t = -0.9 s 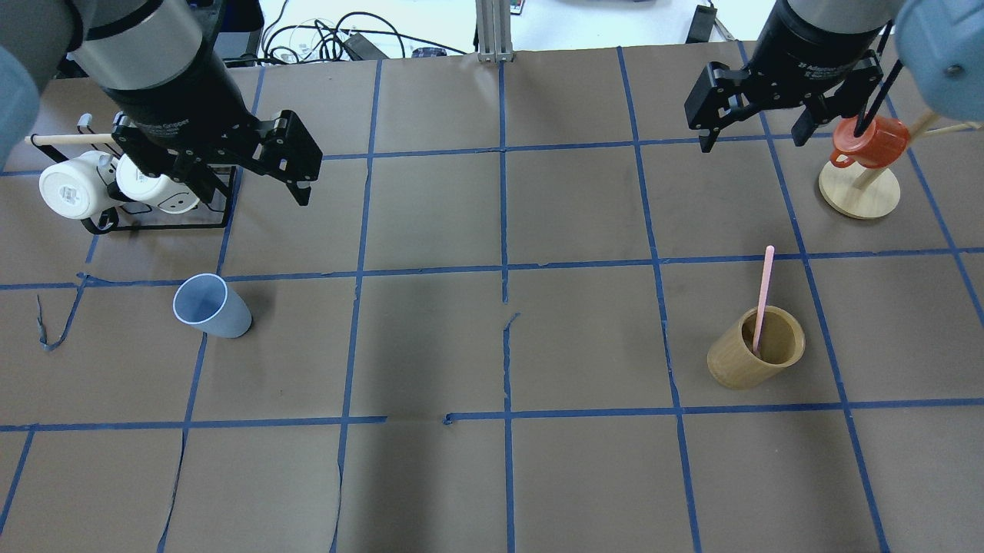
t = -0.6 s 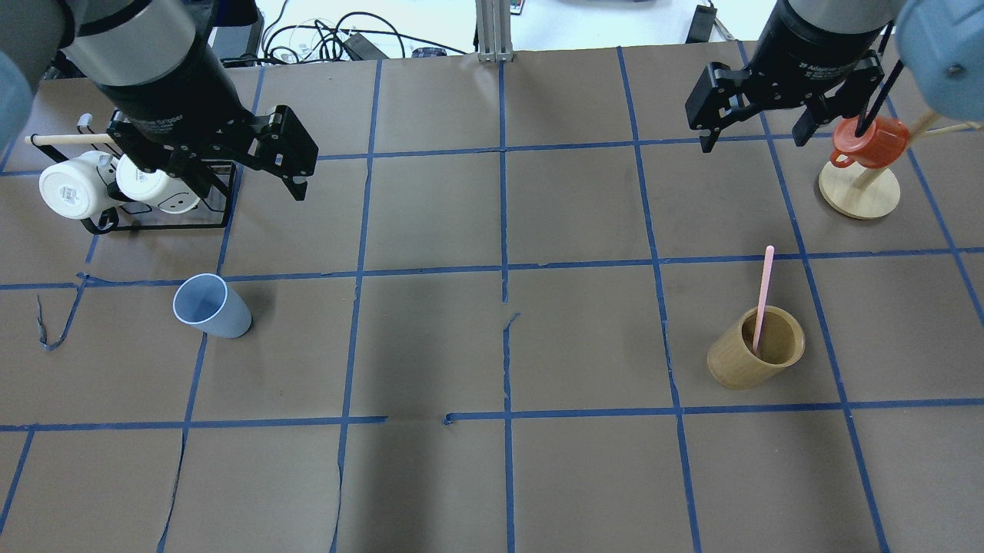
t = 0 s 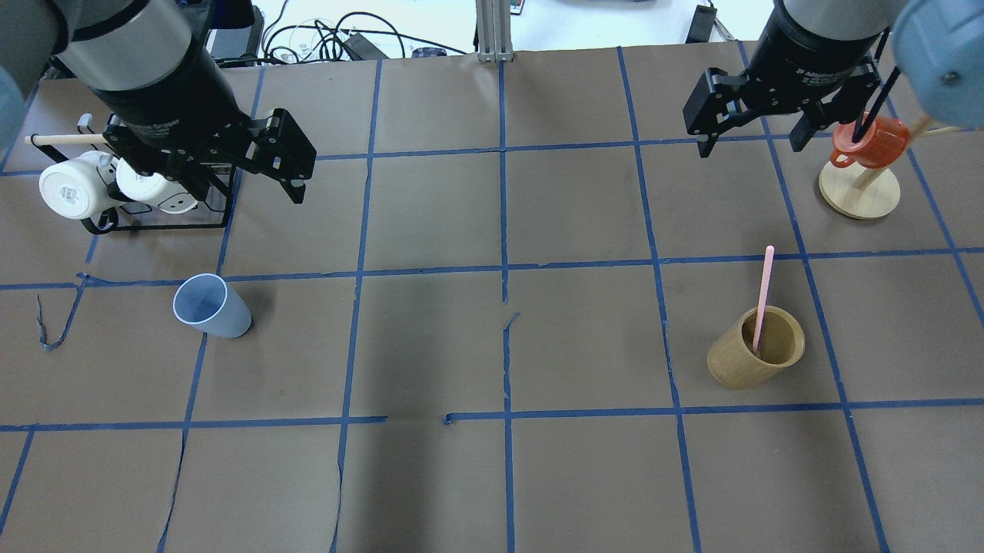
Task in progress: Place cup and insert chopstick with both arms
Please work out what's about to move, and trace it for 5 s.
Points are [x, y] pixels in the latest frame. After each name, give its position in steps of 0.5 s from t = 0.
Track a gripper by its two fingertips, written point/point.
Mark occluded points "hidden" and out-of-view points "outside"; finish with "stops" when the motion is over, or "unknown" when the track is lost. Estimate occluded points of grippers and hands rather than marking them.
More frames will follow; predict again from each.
light blue cup: [212, 306] [212, 306] [212, 306] [212, 306] [212, 306] [212, 306] [212, 306] [212, 306] [211, 301] [294, 274] [398, 256]
robot's left gripper: [211, 193]/[299, 194] [210, 195]/[298, 195] [209, 196]/[297, 195] [208, 196]/[296, 196] [197, 208]/[277, 213] [185, 257]/[249, 268] [193, 288]/[241, 297] [210, 300]/[243, 306] [225, 293]/[227, 294] [288, 256]/[290, 256] [442, 228]/[444, 227]
robot's right gripper: [707, 144]/[791, 139] [709, 148]/[793, 143] [709, 154]/[792, 149] [710, 155]/[794, 150] [712, 197]/[789, 191] [727, 240]/[799, 234] [728, 266]/[796, 261] [740, 272]/[787, 269] [753, 272]/[779, 271] [764, 268]/[770, 267] [775, 243]/[783, 243]

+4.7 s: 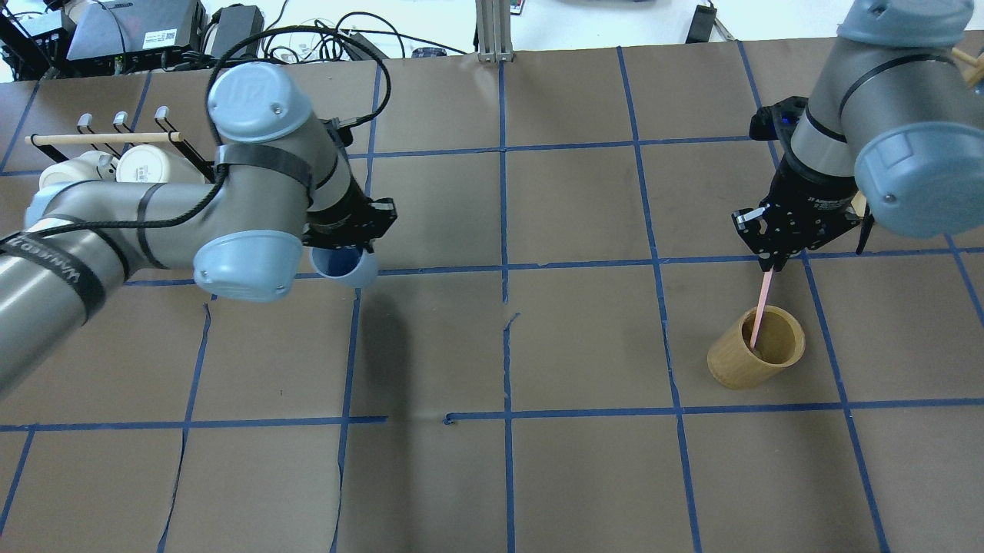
light blue cup: [344, 258] [438, 254] [506, 250] stops
pink chopstick: [761, 309] [783, 287] [795, 261] [781, 222] [708, 170] [575, 141] [521, 164] [515, 192] [515, 217] stops
robot's left gripper: [352, 243]/[355, 243] [486, 223]/[489, 222] [493, 233]/[520, 220] [425, 192]/[487, 181] [313, 206]/[391, 201] [262, 180]/[347, 178] [250, 162]/[336, 166] [243, 151]/[329, 155] [243, 149]/[328, 154] stops
robot's right gripper: [766, 260]/[772, 260] [789, 227]/[796, 227] [813, 193]/[821, 192] [801, 148]/[809, 148] [710, 73]/[718, 74] [579, 91]/[586, 92] [526, 125]/[533, 126] [519, 151]/[526, 152] [523, 176]/[531, 177] [508, 139]/[558, 145] [563, 102]/[637, 108]

